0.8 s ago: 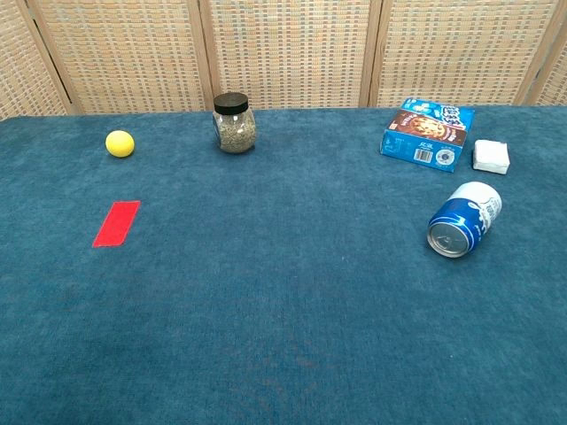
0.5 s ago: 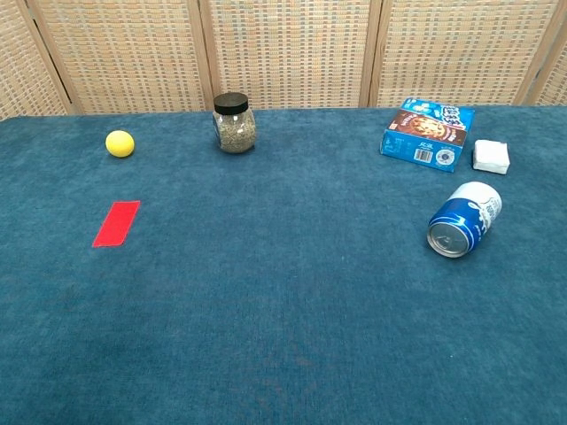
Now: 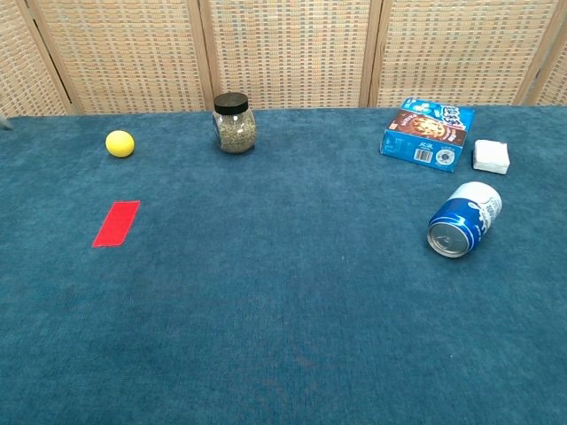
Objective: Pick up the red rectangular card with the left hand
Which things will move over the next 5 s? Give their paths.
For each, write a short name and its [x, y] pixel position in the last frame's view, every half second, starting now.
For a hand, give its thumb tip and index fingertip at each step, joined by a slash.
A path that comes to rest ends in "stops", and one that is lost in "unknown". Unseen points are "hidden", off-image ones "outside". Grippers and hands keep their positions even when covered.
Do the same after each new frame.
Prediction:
left robot hand: outside [94, 187]/[109, 163] [111, 196]/[123, 185] [124, 207]/[136, 198] [125, 213]/[136, 201] [123, 195]/[134, 186] [128, 197]/[136, 190] [130, 204]/[134, 199] [127, 205]/[128, 200] [130, 206]/[130, 202] [123, 206]/[127, 202]

